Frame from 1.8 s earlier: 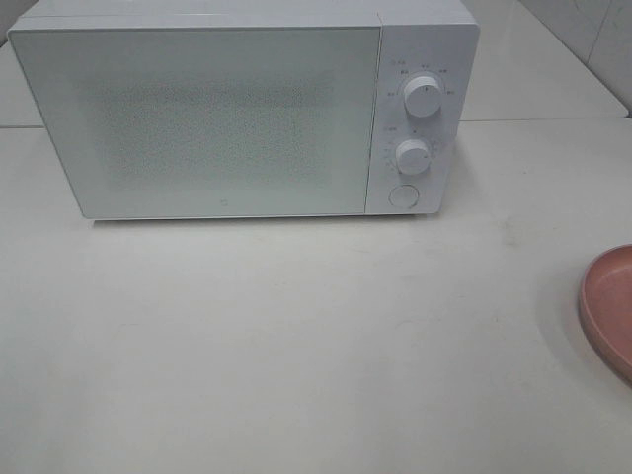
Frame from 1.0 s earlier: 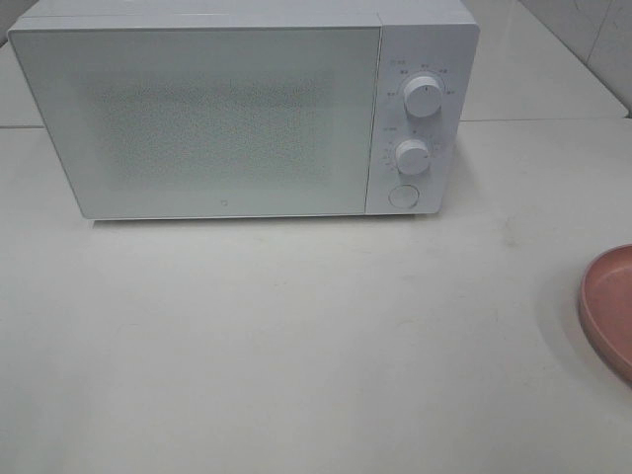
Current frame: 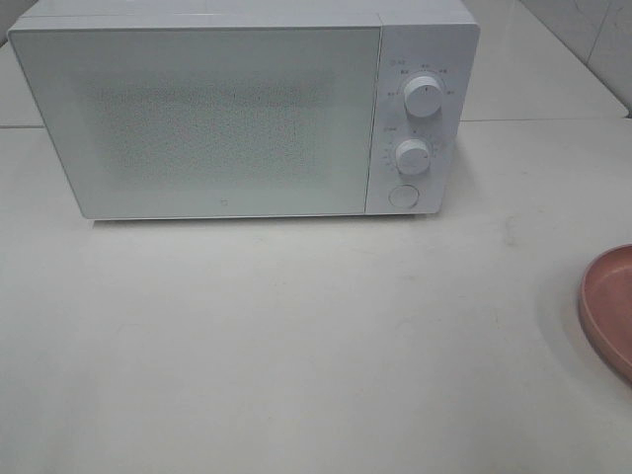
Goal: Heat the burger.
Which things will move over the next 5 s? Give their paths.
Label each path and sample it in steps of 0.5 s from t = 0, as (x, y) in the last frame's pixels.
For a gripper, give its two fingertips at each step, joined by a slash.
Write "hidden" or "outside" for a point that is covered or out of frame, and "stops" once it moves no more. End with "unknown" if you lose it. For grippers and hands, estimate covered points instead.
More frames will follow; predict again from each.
black robot gripper: outside outside outside outside (472, 180)/(481, 178) (423, 195)/(432, 195) (410, 195)/(419, 195) (405, 191)/(413, 192) (415, 206)/(419, 211) (421, 221)/(421, 229) (415, 220)/(415, 228)

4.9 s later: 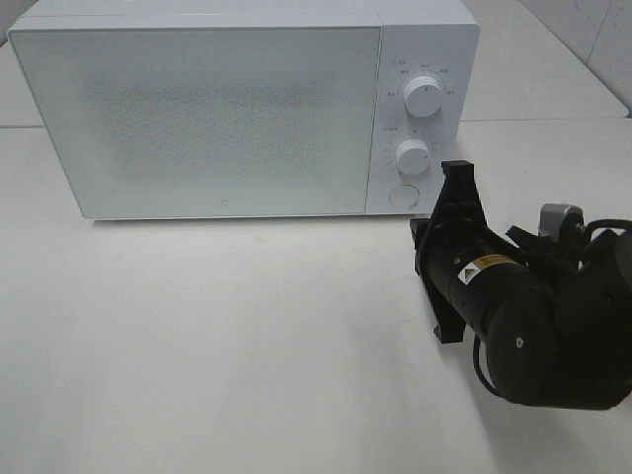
white microwave door: (209, 122) (209, 122) (209, 122) (209, 122) (205, 130) (181, 169) (146, 204) stops
black robot gripper: (416, 222)/(416, 230) (411, 212)/(411, 219) (406, 202)/(406, 209) (401, 193)/(401, 200) (400, 192)/(400, 199) (400, 192)/(400, 199) (402, 193)/(401, 200) (405, 201)/(404, 208) (429, 226)/(429, 232) (490, 281)/(498, 285) (551, 321)/(570, 318)

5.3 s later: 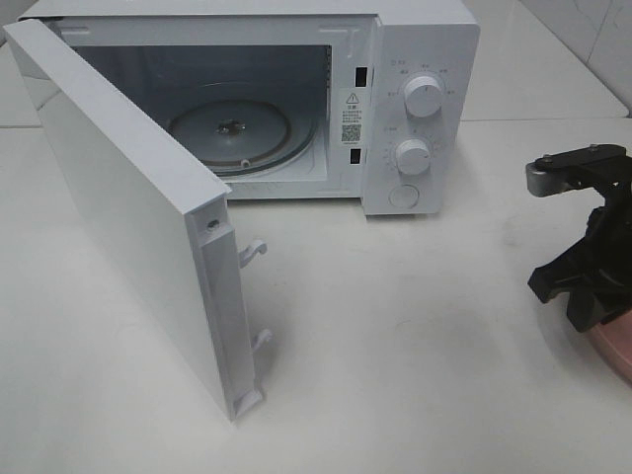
pink plate: (630, 318) (630, 318) (630, 318) (630, 318) (630, 318) (630, 318) (630, 313) hidden hidden hidden (630, 243)
black robot gripper: (579, 326)/(606, 312) (555, 331)/(610, 303) (545, 351)/(612, 321) (547, 359)/(620, 333) (572, 352)/(621, 332) (597, 345)/(622, 332) (607, 339)/(625, 327) (617, 331)/(629, 319) (630, 319)/(630, 307) (630, 301)/(630, 289) (630, 327)/(630, 313)

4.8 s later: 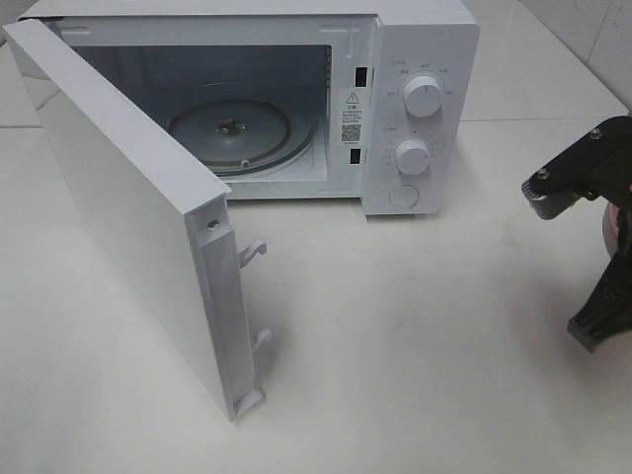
pink plate: (630, 237) (630, 251) (630, 264) (595, 264) (541, 264) (483, 261) (449, 250) (440, 239) (438, 237) (437, 240) (413, 246)
burger: hidden hidden hidden (608, 203) (550, 198) (482, 189) (438, 177) (418, 171) (408, 173) (401, 179) (382, 190)
black robot gripper: (630, 313)/(630, 299) (630, 344)/(630, 328) (630, 362)/(630, 345) (630, 362)/(630, 344) (614, 356)/(614, 338) (566, 343)/(566, 325) (539, 321)/(538, 304) (538, 299)/(537, 282) (546, 288)/(544, 272) (552, 285)/(551, 268) (517, 285)/(515, 270)

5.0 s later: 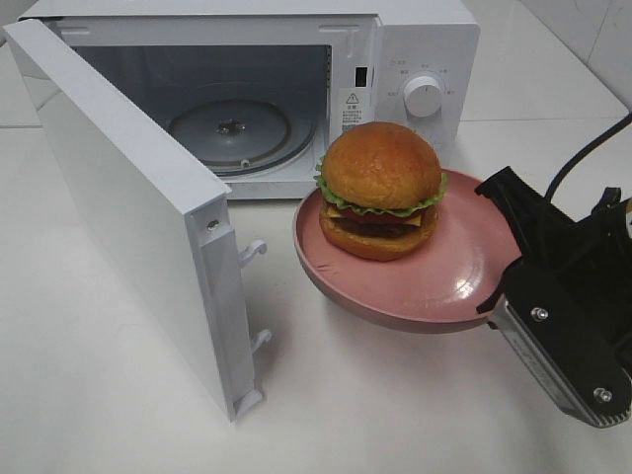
pink plate: (412, 246) (365, 234) (322, 219) (280, 200) (256, 190) (238, 175) (226, 153) (217, 142) (215, 138) (215, 135) (214, 132)
burger: (380, 191) (341, 182) (291, 173) (248, 158) (227, 152) (216, 135) (212, 115) (207, 103) (206, 100) stops
black robot gripper: (515, 285)/(512, 270) (459, 268)/(457, 253) (405, 250)/(403, 236) (358, 227)/(356, 214) (327, 213)/(325, 201) (303, 195)/(301, 183) (284, 173)/(282, 162) (269, 163)/(267, 151) (263, 160)/(261, 149) (259, 159)/(257, 148) (255, 158)/(253, 147)

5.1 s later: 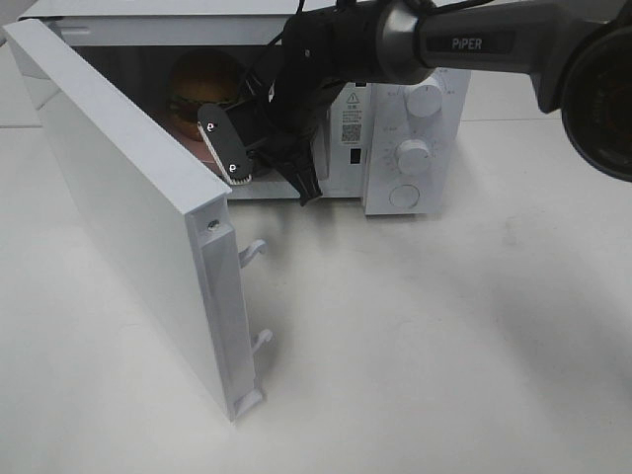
black robot gripper: (254, 158)/(252, 147) (258, 162)/(259, 145) (268, 172)/(273, 145) (282, 186)/(291, 147) (304, 197)/(319, 153) (339, 203)/(358, 164) (378, 222)/(404, 187) (443, 249)/(488, 242) (528, 252)/(587, 261) outside outside

